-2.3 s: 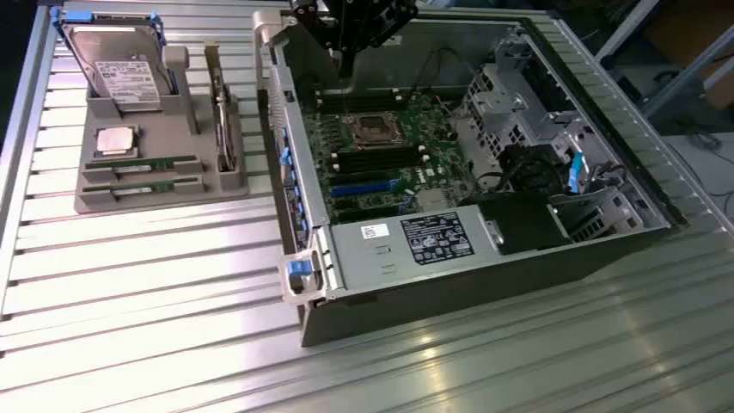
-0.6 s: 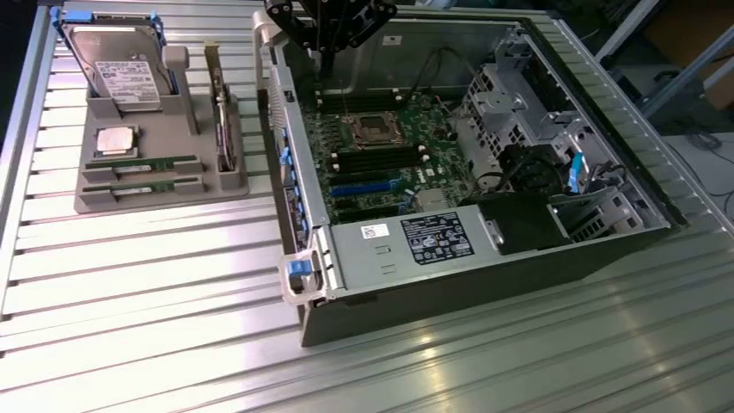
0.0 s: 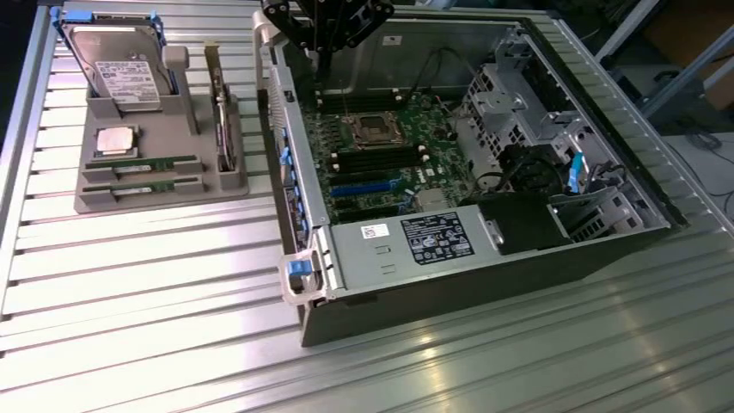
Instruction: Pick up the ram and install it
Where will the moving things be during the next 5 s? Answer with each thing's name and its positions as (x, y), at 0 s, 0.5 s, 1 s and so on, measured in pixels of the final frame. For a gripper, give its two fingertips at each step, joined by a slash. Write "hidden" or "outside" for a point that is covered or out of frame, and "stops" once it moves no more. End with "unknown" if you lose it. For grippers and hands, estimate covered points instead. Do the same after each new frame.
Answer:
gripper: (301, 138)/(301, 138) (299, 138)/(299, 138) (298, 138)/(298, 138) (297, 137)/(296, 137) (294, 137)/(294, 137) (292, 137)/(291, 137) (289, 137)/(289, 137) (287, 137)/(287, 137) (284, 137)/(283, 137) (281, 137)/(280, 137) (277, 137)/(277, 137)

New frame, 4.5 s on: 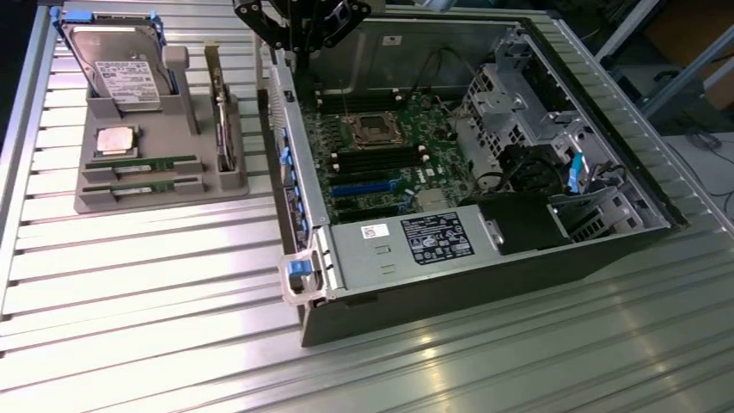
gripper: (281, 137)/(280, 137) (277, 137)/(277, 137) (274, 136)/(274, 136) (272, 136)/(271, 136) (270, 136)/(269, 136) (266, 136)/(266, 136) (263, 136)/(262, 136) (259, 136)/(258, 136) (255, 136)/(254, 136) (251, 136)/(251, 136) (248, 135)/(248, 135)

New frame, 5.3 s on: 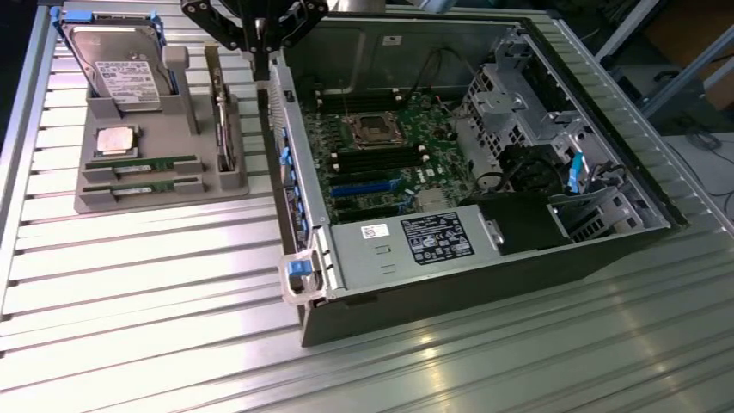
gripper: (246, 135)/(245, 135) (241, 135)/(241, 135) (237, 135)/(237, 135) (232, 135)/(231, 135) (223, 134)/(222, 134) (214, 134)/(214, 134) (205, 134)/(204, 134) (193, 133)/(193, 133) (184, 133)/(183, 133) (172, 132)/(171, 132) (163, 132)/(163, 132)

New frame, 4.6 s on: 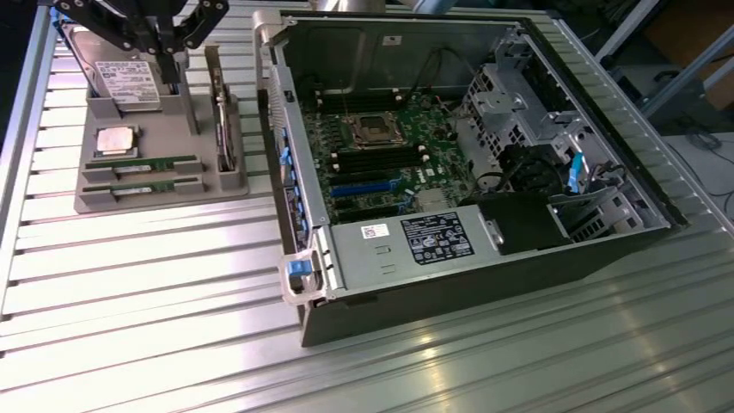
gripper: (170, 132)/(170, 132) (162, 132)/(161, 132) (153, 132)/(152, 132) (142, 131)/(141, 131) stops

